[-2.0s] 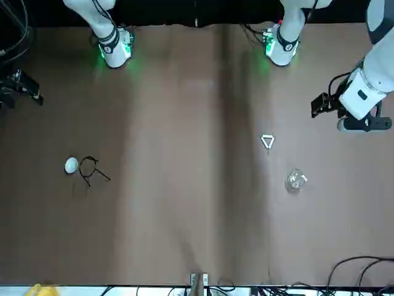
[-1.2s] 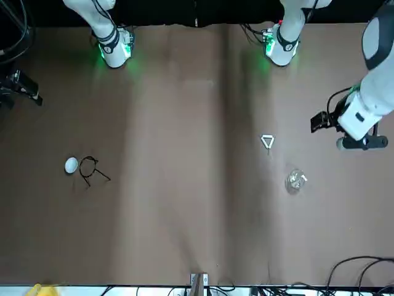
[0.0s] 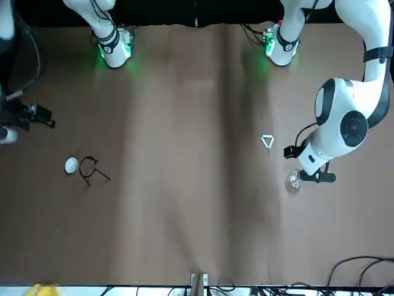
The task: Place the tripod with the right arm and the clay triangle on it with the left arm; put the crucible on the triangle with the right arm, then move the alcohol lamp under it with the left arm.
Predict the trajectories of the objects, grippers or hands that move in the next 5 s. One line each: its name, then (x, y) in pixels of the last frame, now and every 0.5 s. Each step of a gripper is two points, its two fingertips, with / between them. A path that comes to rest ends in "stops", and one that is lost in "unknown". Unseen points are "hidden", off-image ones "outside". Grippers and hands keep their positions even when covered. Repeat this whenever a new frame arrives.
black wire tripod: (92, 170) (92, 170) (92, 170) (92, 170) (92, 170) (92, 170) (92, 170) (92, 171) (92, 174) (98, 176) (122, 172)
left gripper: (54, 128)/(54, 123) (62, 153)/(62, 148) (72, 166)/(72, 162) (80, 172)/(80, 167) (83, 172)/(83, 167) (85, 173)/(84, 168) (85, 174)/(85, 170) (85, 174)/(85, 171) (84, 174)/(84, 171) (90, 175)/(89, 172) (116, 170)/(116, 167)
right gripper: (285, 157)/(284, 152) (292, 161)/(291, 156) (300, 170)/(300, 165) (298, 172)/(297, 167) (295, 176)/(294, 170) stops

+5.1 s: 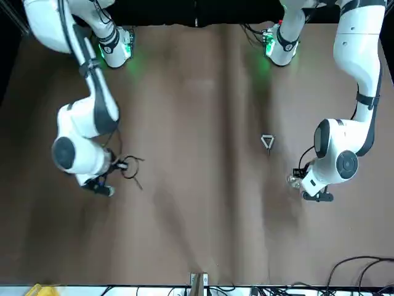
black wire tripod: (132, 170) (170, 152) (202, 153) (208, 153) stops
left gripper: (127, 168)/(127, 165) (168, 149)/(170, 146) (202, 147)/(203, 144) (208, 147)/(209, 144) (211, 148)/(212, 145) (212, 148)/(214, 145) (212, 149)/(214, 145) (204, 154)/(207, 147) (176, 161)/(178, 155) (137, 174)/(139, 166) (111, 177)/(112, 169)
right gripper: (294, 176)/(293, 171) (294, 176)/(293, 171) (294, 177)/(294, 171) (294, 175)/(293, 169) (293, 172)/(292, 167) (289, 166)/(289, 161) (275, 148)/(274, 142) (267, 140)/(265, 135) stops

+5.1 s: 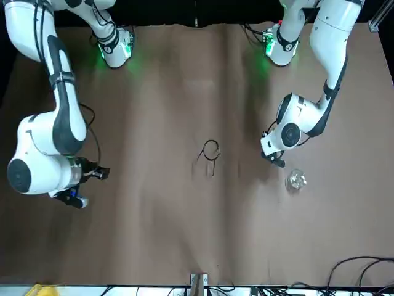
white clay triangle: hidden hidden (269, 153) (263, 153) (249, 148) (228, 144) (215, 147) (210, 150) stops
white crucible: hidden (71, 165) (71, 165) (71, 165) (71, 165) (71, 165) (72, 165) (75, 166) (86, 165) (105, 160) (133, 152)
left gripper: (107, 177)/(109, 170) (85, 173)/(86, 166) (66, 167)/(66, 161) (66, 165)/(64, 160) (70, 166)/(68, 160) (71, 166)/(69, 162) (71, 167)/(69, 163) (72, 169)/(71, 164) (83, 167)/(82, 163) (102, 163)/(101, 158) (129, 153)/(129, 148)
right gripper: (266, 139)/(264, 135) (265, 139)/(263, 136) (268, 146)/(266, 143) (263, 150)/(262, 146) (248, 145)/(247, 141) (227, 140)/(226, 137) (214, 144)/(213, 141) (210, 147)/(209, 143) stops

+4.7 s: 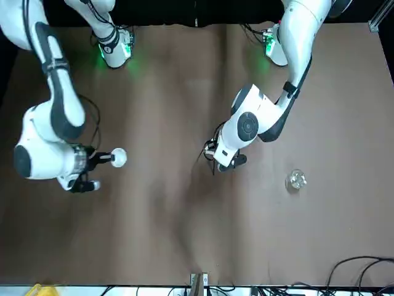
white crucible: (118, 157) (140, 149) (150, 146) (152, 147) (169, 144) (193, 146) (206, 148) (209, 148) (210, 150) stops
left gripper: (114, 160)/(114, 155) (136, 150)/(136, 145) (147, 147)/(147, 141) (149, 148)/(149, 142) (166, 143)/(167, 137) (191, 144)/(192, 139) (203, 145)/(204, 140) (207, 145)/(209, 141) (207, 147)/(209, 143) stops
right gripper: (209, 147)/(208, 144) (209, 149)/(209, 146) (209, 150)/(208, 146) (209, 153)/(209, 147) (225, 156)/(224, 149) (261, 168)/(260, 161) (292, 177)/(291, 170) (296, 179)/(296, 173) (297, 180)/(297, 174) (301, 181)/(300, 174) (317, 177)/(316, 171)

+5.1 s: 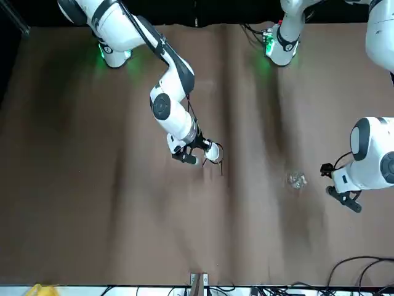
glass alcohol lamp: (296, 180) (296, 180) (296, 180) (296, 180) (296, 180) (296, 180) (296, 180) (296, 180) (295, 182) (295, 183) (285, 182)
left gripper: (209, 148)/(211, 144) (208, 150)/(210, 145) (207, 153)/(209, 147) (190, 157)/(192, 149) (141, 155)/(142, 148) (105, 147)/(105, 138) (83, 132)/(82, 124) (67, 129)/(67, 123) (65, 127)/(66, 122) (64, 123)/(65, 117) (64, 119)/(65, 114)
right gripper: (322, 176)/(321, 170) (322, 179)/(322, 172) (325, 183)/(324, 175) (328, 189)/(324, 178) (330, 201)/(320, 183) (322, 208)/(312, 184) (312, 201)/(306, 177) (303, 192)/(301, 169) (297, 195)/(294, 172) (293, 195)/(291, 173) (282, 193)/(280, 172)

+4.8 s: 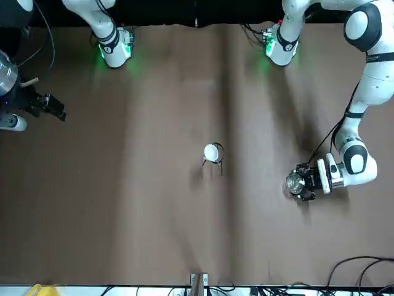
glass alcohol lamp: (295, 183) (271, 180) (249, 174) (237, 163) (232, 161) (228, 160) (228, 161) (228, 163) (228, 163) (226, 163) (222, 161)
right gripper: (292, 194)/(290, 173) (267, 190)/(266, 169) (244, 184)/(245, 163) (233, 173)/(234, 153) (228, 171)/(228, 152) (225, 170)/(224, 151) (225, 172)/(224, 151) (229, 176)/(226, 153) (237, 177)/(235, 157) (233, 173)/(231, 156) (228, 168)/(227, 155)

